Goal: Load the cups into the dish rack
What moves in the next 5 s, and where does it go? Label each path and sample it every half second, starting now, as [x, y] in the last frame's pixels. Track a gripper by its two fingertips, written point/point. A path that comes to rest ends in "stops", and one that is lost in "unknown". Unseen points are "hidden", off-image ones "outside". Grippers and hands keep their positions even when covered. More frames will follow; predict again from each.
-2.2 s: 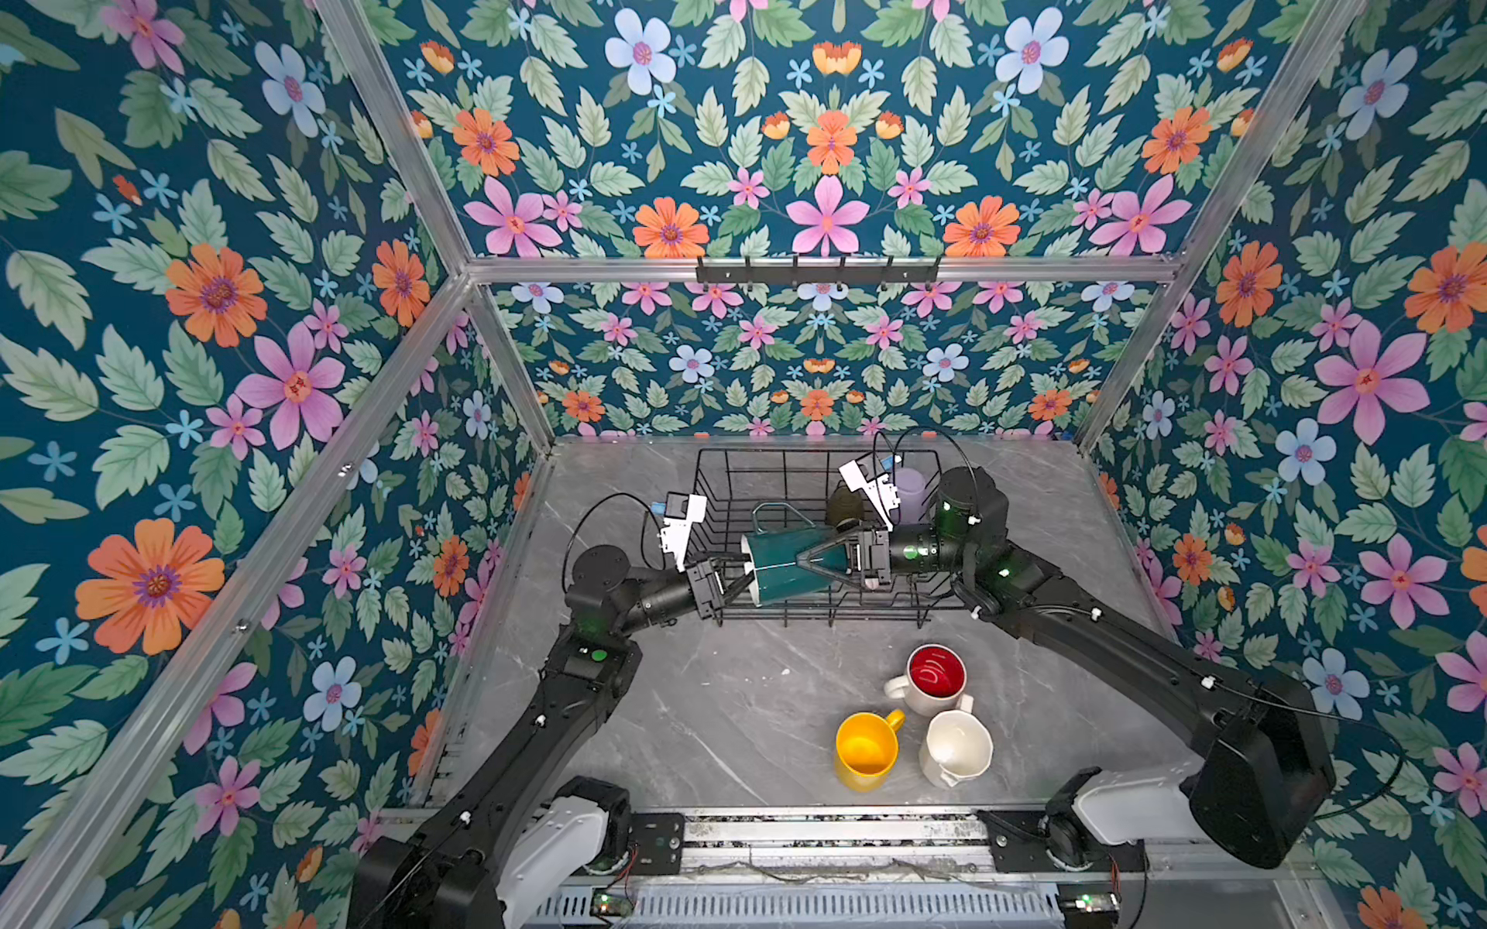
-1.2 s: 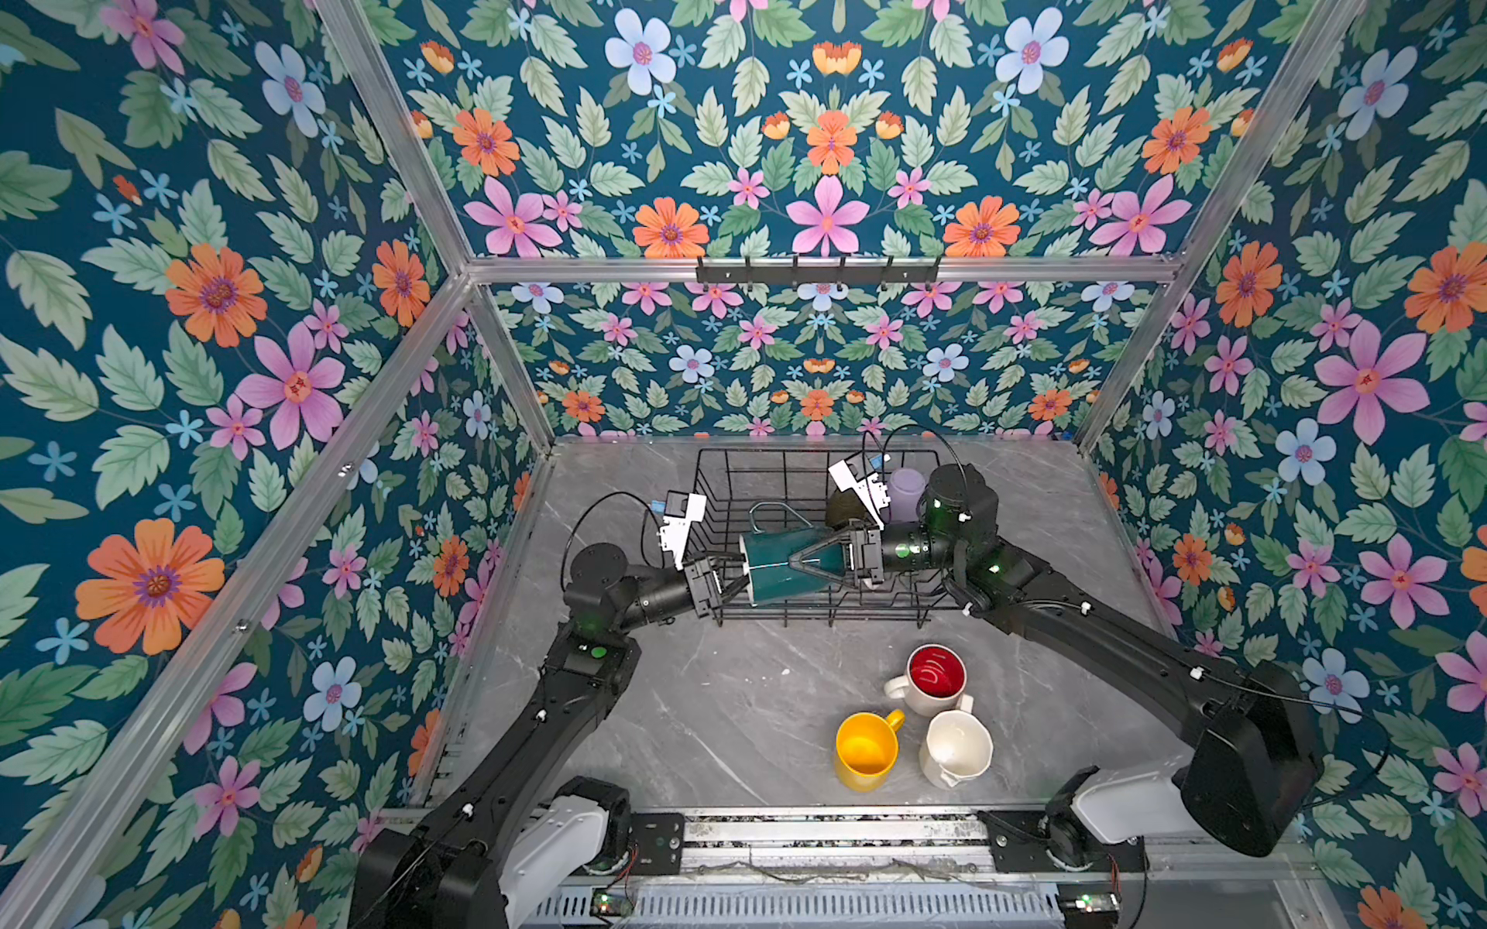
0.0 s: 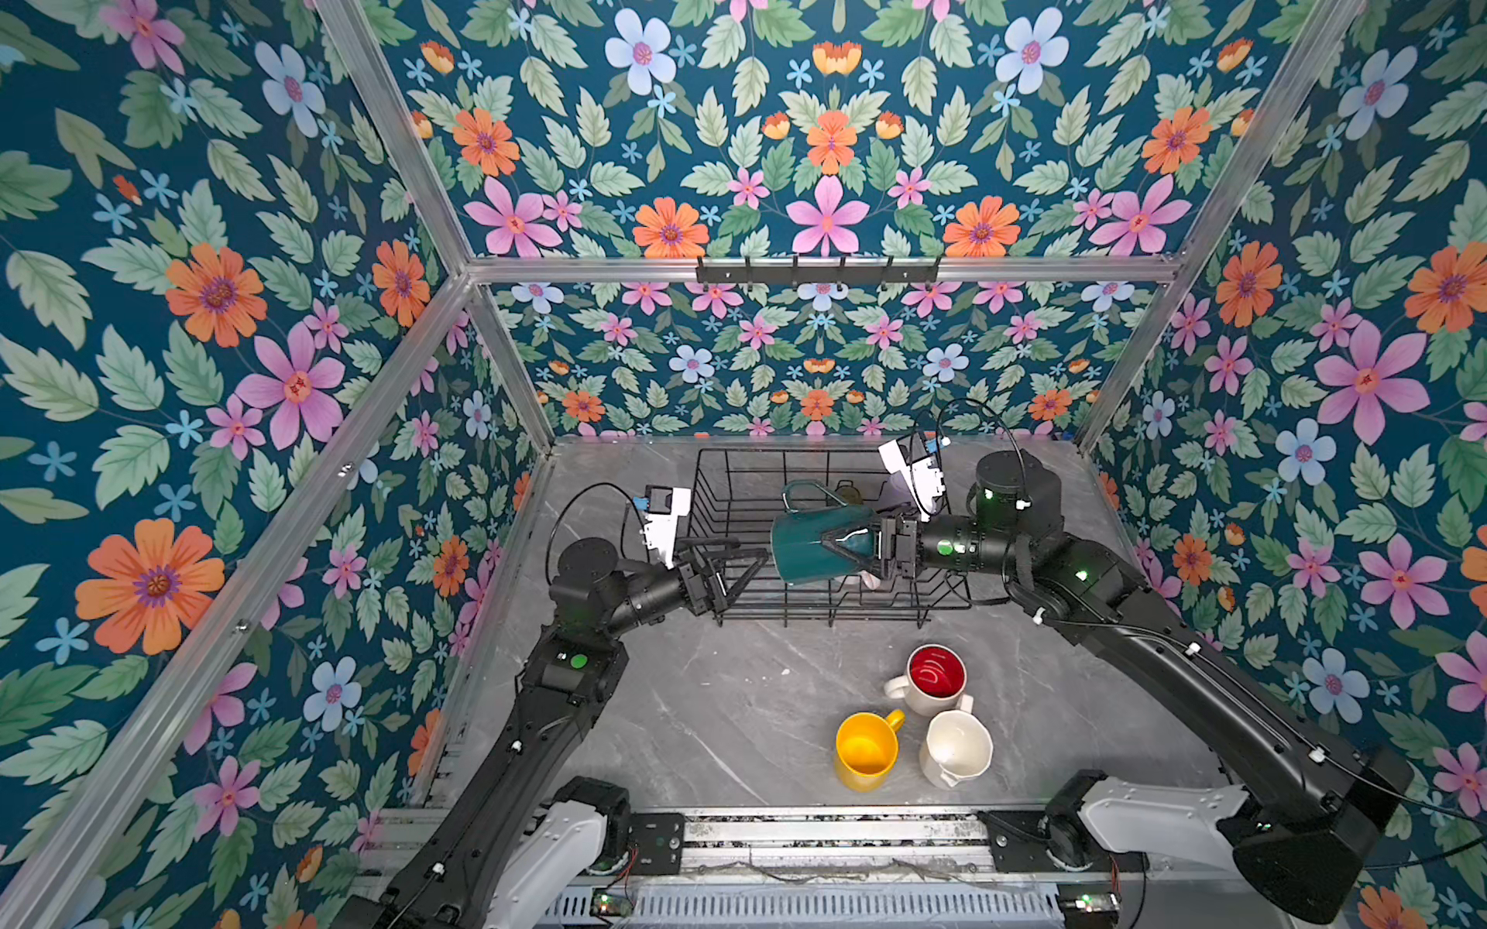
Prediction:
dark teal mug: [815, 546] [811, 530] [795, 509] [776, 495] stops
robot's left gripper: [738, 540]/[765, 553] [654, 539]/[706, 534] [595, 564]/[656, 548] [570, 579]/[636, 561] stops
robot's right gripper: [824, 537]/[845, 527] [816, 521]/[848, 513] [797, 497]/[838, 489] [769, 478]/[811, 468] [772, 488]/[813, 474] [769, 494]/[807, 478] [769, 499]/[806, 482] [769, 498]/[806, 481] [763, 488]/[805, 469] [771, 471]/[817, 453] [875, 562]/[917, 552]

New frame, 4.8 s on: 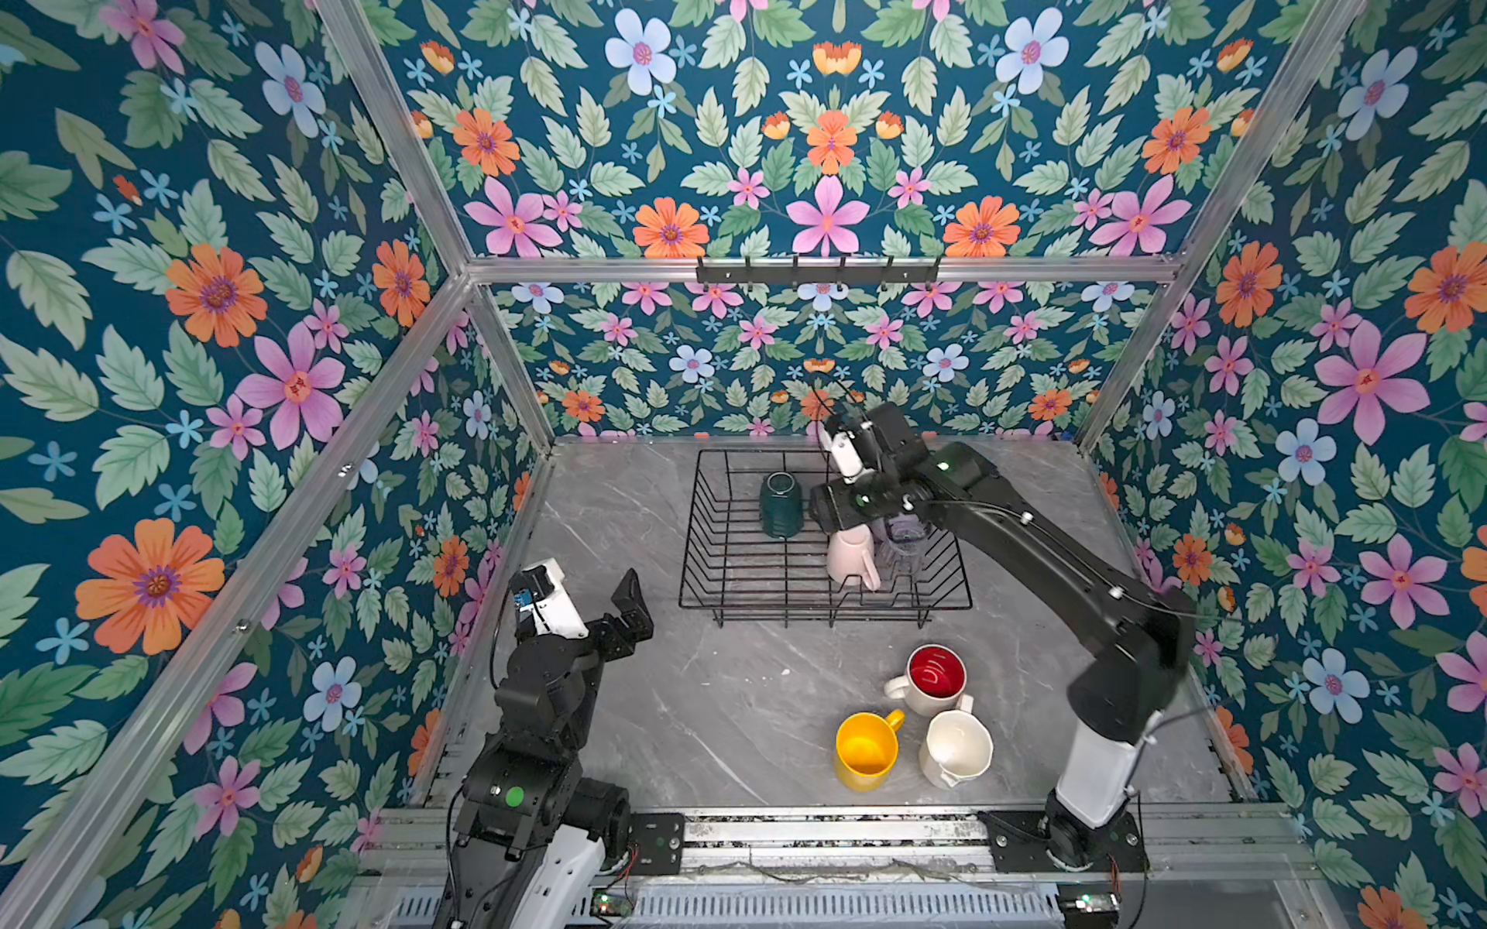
tall white mug: [955, 748] [955, 748] [955, 748] [955, 748] [954, 746] [966, 735] [973, 687] [911, 611] [857, 554] [820, 540] [789, 551]
robot's left gripper: [569, 592]/[635, 573] [572, 591]/[638, 573] [574, 590]/[639, 572] [575, 590]/[640, 572] [575, 590]/[640, 572] [575, 590]/[640, 572] [576, 590]/[641, 572] [604, 579]/[667, 569] [698, 550]/[741, 575] [740, 550]/[761, 595] [743, 552]/[761, 599]
robot's right gripper: [812, 512]/[857, 497] [928, 626]/[966, 622] [972, 712]/[1005, 712] [978, 750]/[1004, 752] [973, 751]/[985, 752] [992, 748]/[997, 748] [1018, 699]/[1023, 699] [930, 614]/[934, 614] [879, 559]/[881, 560] [852, 531]/[853, 532] [812, 552]/[813, 552]

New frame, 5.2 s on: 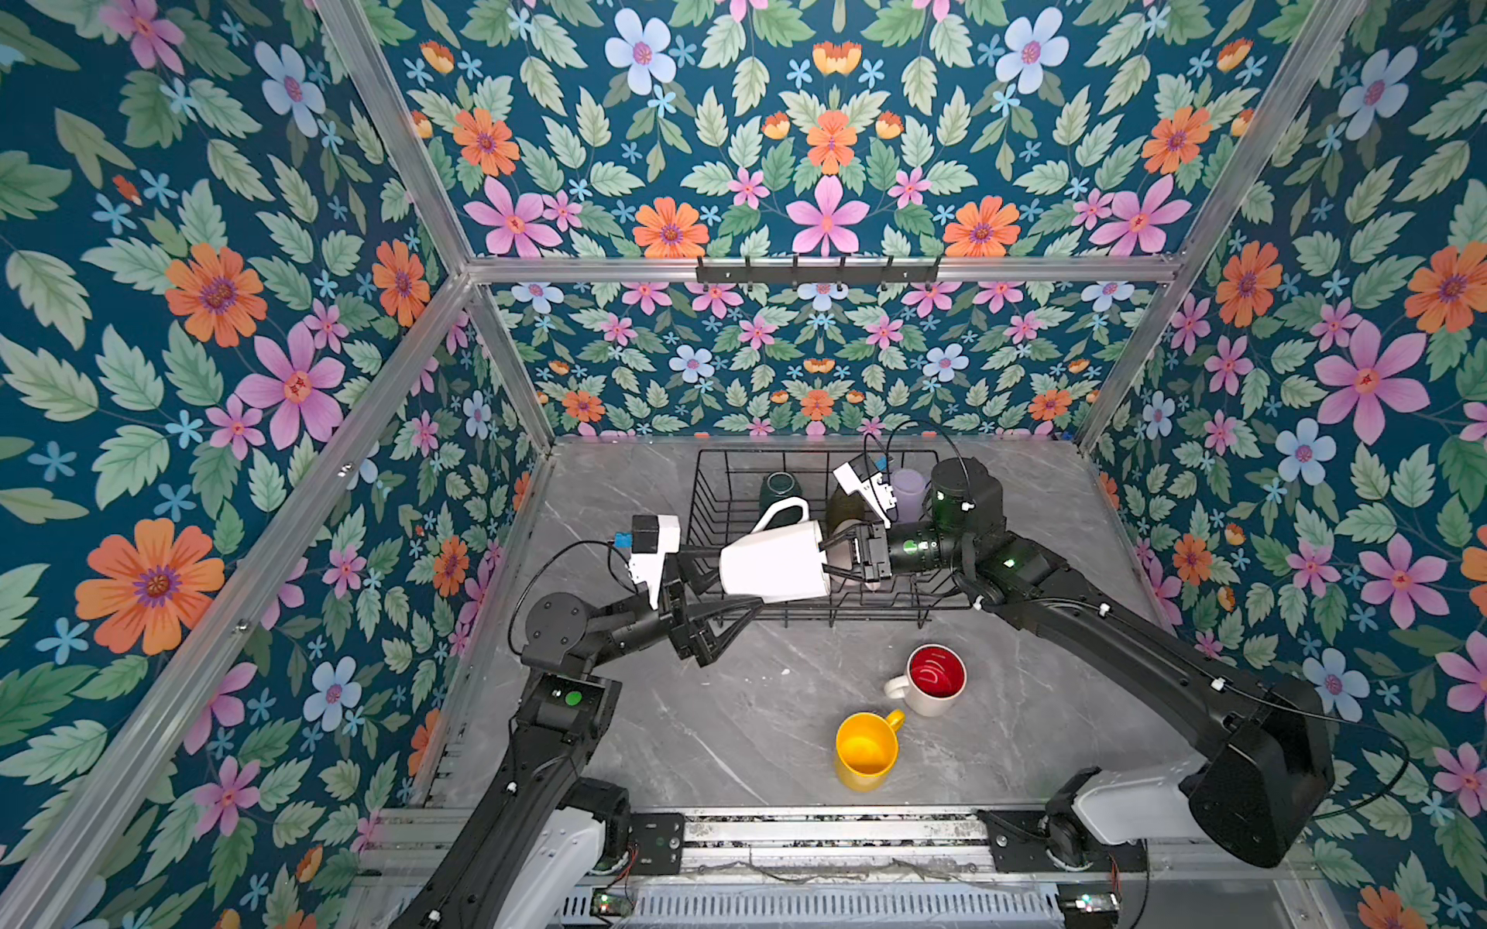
tall white mug: [776, 562] [758, 578] [749, 585] [744, 583] [743, 583] [744, 583] [742, 576] [729, 543] [716, 505] [712, 493] [723, 502]
robot's left gripper: [743, 552]/[761, 599] [746, 554]/[761, 603] [750, 559]/[761, 607] [751, 562]/[759, 604] [752, 562]/[759, 601] [751, 562]/[760, 602] [744, 556]/[758, 594] [722, 527]/[751, 559] [691, 499]/[736, 508] [684, 490]/[732, 494] [705, 495]/[751, 505]
robot's right gripper: [801, 559]/[802, 559] [782, 572]/[782, 572] [773, 577]/[773, 576] [762, 574]/[762, 573] [760, 573]/[760, 572] [763, 574]/[763, 573] [763, 569]/[766, 564] [810, 548]/[830, 541] [880, 542]/[924, 538] [898, 556]/[946, 549] [910, 568]/[959, 560]

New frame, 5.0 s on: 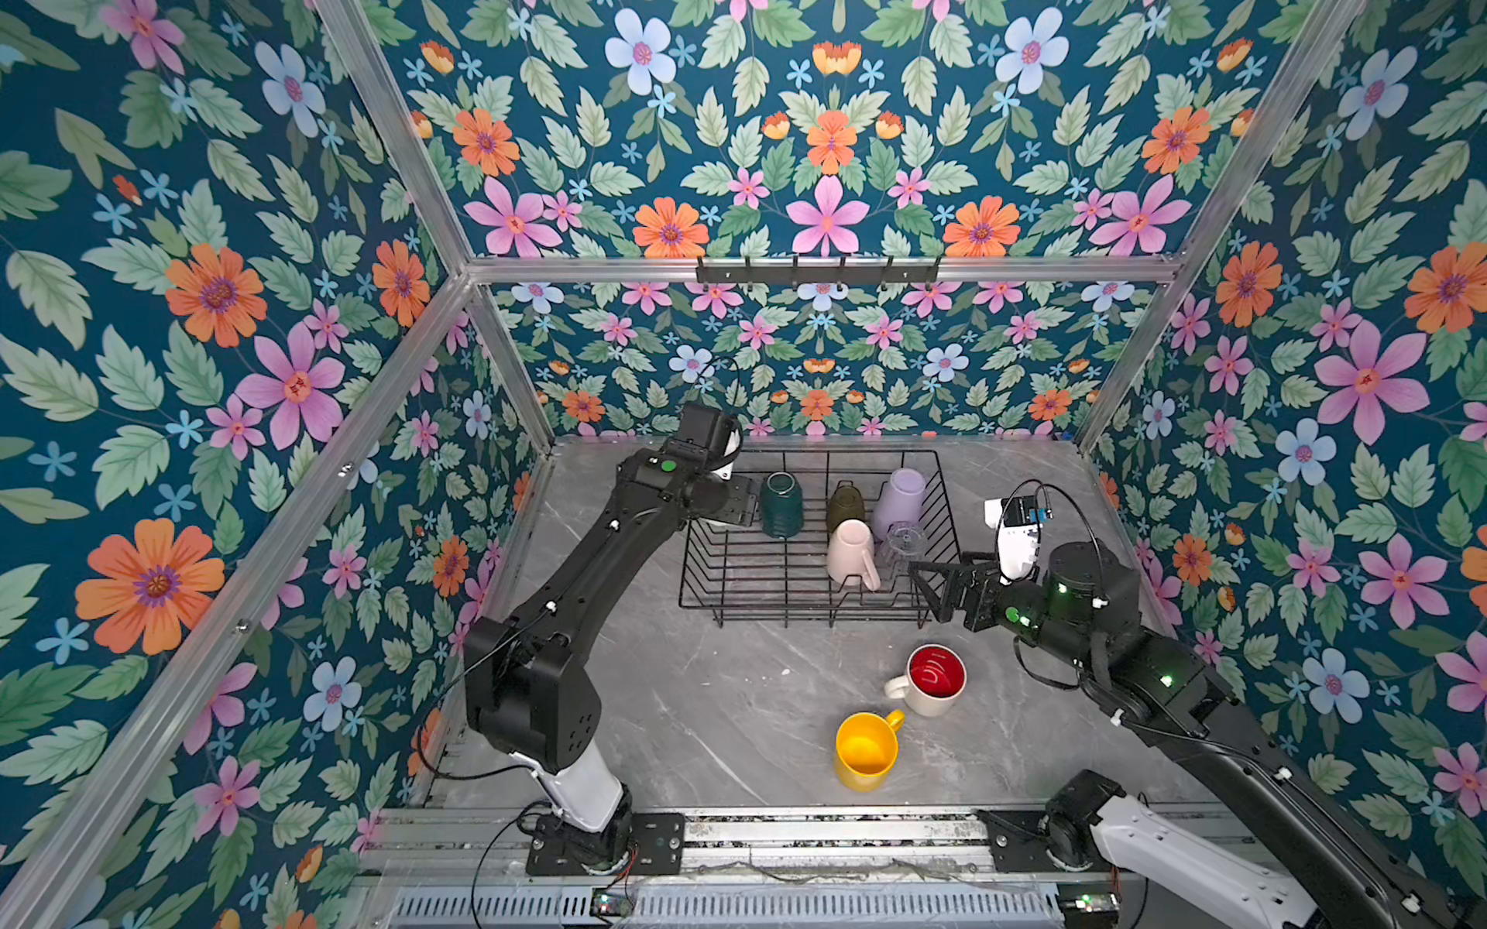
robot's left gripper: [703, 494]/[750, 504] [708, 504]/[752, 516] [713, 514]/[754, 527] [717, 514]/[757, 527] [719, 509]/[759, 522] [713, 502]/[763, 518] [698, 471]/[754, 485] [661, 494]/[726, 502] [632, 527]/[699, 528] stops
robot's right gripper: [910, 567]/[958, 558] [911, 578]/[959, 569] [902, 591]/[949, 583] [902, 593]/[949, 585] [904, 596]/[952, 588] [904, 594]/[952, 587] [926, 630]/[970, 630] [954, 673]/[976, 677] [955, 678]/[967, 681] [953, 673]/[956, 674] [977, 673]/[981, 674]

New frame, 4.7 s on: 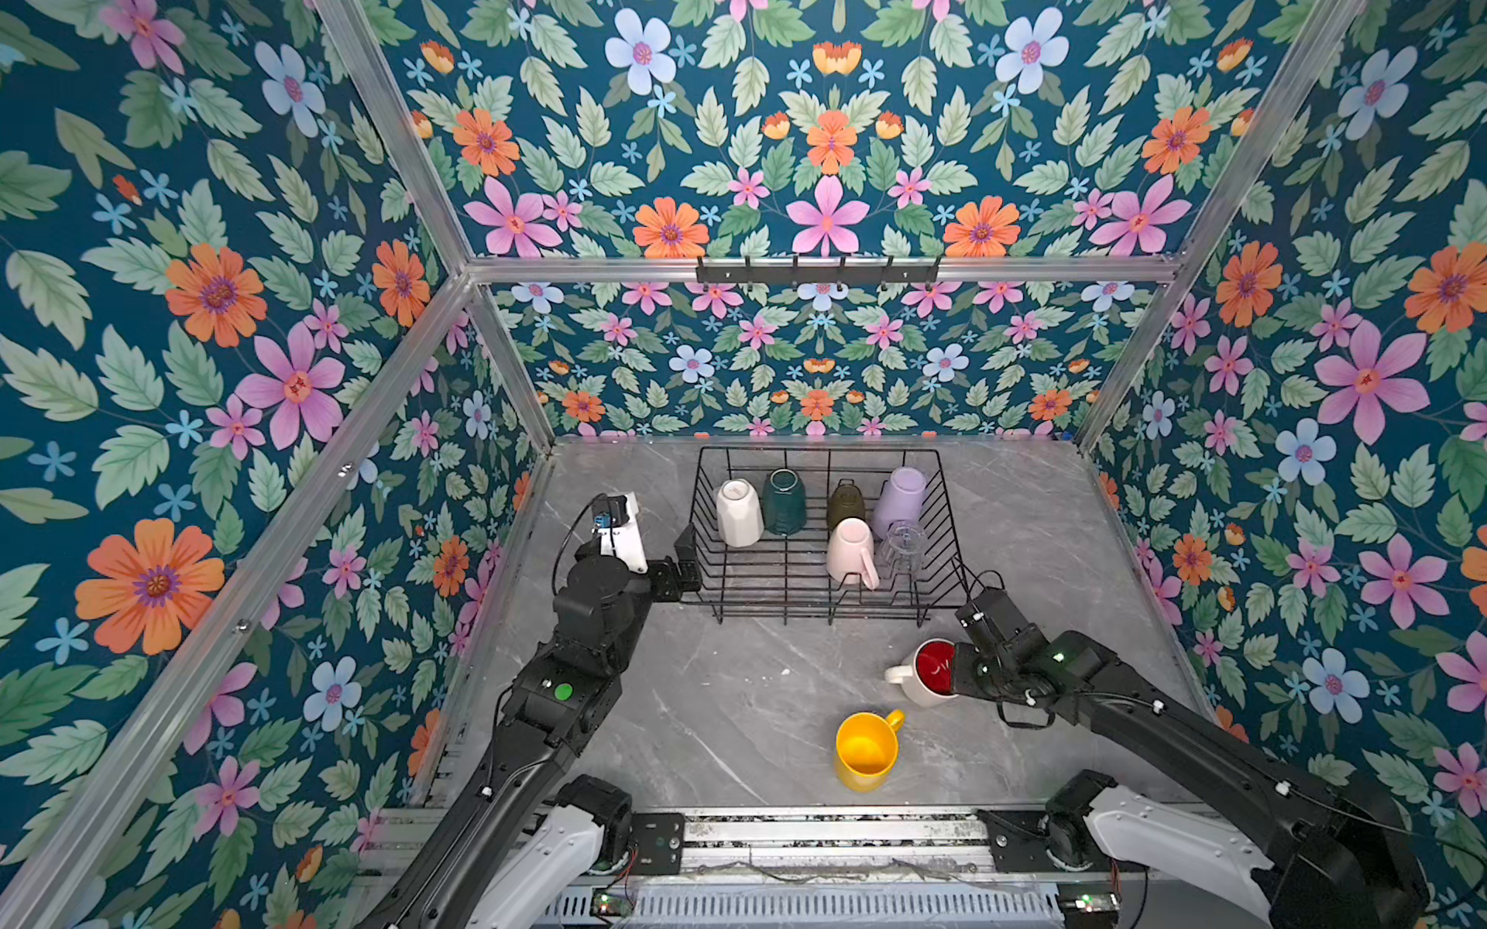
white mug with red interior: [934, 671] [964, 653] [908, 600] [867, 571] [836, 560] [804, 571] [790, 574] [776, 572] stops
robot's left gripper: [625, 529]/[692, 528] [637, 525]/[702, 525] [721, 530]/[767, 568] [770, 546]/[794, 600] stops
robot's right gripper: [959, 676]/[963, 677] [990, 658]/[995, 659] [927, 604]/[930, 605] [891, 570]/[892, 572] [859, 563]/[860, 564] [827, 572]/[828, 574] [811, 575]/[811, 576] [796, 575]/[796, 576] [786, 573]/[786, 575] stops

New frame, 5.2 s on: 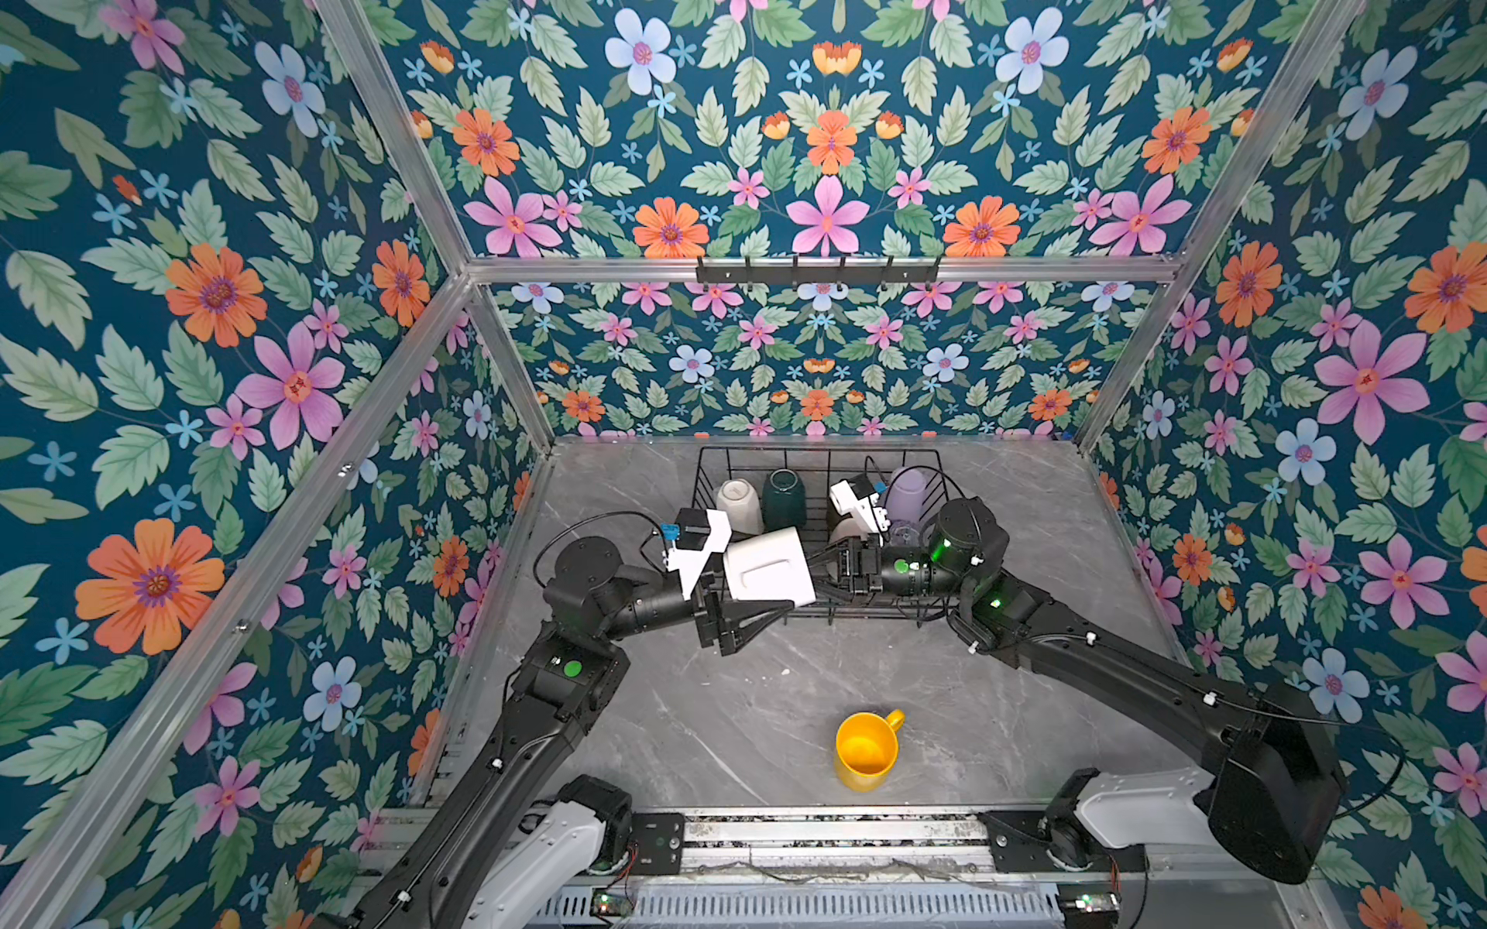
white mug with red interior: [769, 569] [758, 547] [747, 523] [738, 517] [734, 540] [735, 551] [736, 562] stops
robot's left gripper: [771, 541]/[791, 599] [758, 527]/[787, 578] [727, 518]/[772, 545] [715, 515]/[763, 533] [722, 535]/[768, 553] [718, 547]/[762, 566] [718, 558]/[760, 577] [719, 557]/[761, 576] [711, 552]/[760, 574] [711, 532]/[764, 552] [668, 506]/[731, 517]
robot's right gripper: [787, 568]/[787, 574] [822, 555]/[828, 567] [911, 557]/[942, 570] [916, 566]/[954, 578] [914, 572]/[955, 583] [914, 575]/[956, 584] [915, 576]/[957, 585] [917, 576]/[959, 585] [916, 577]/[958, 586] [918, 585]/[963, 591] [896, 651]/[926, 645]

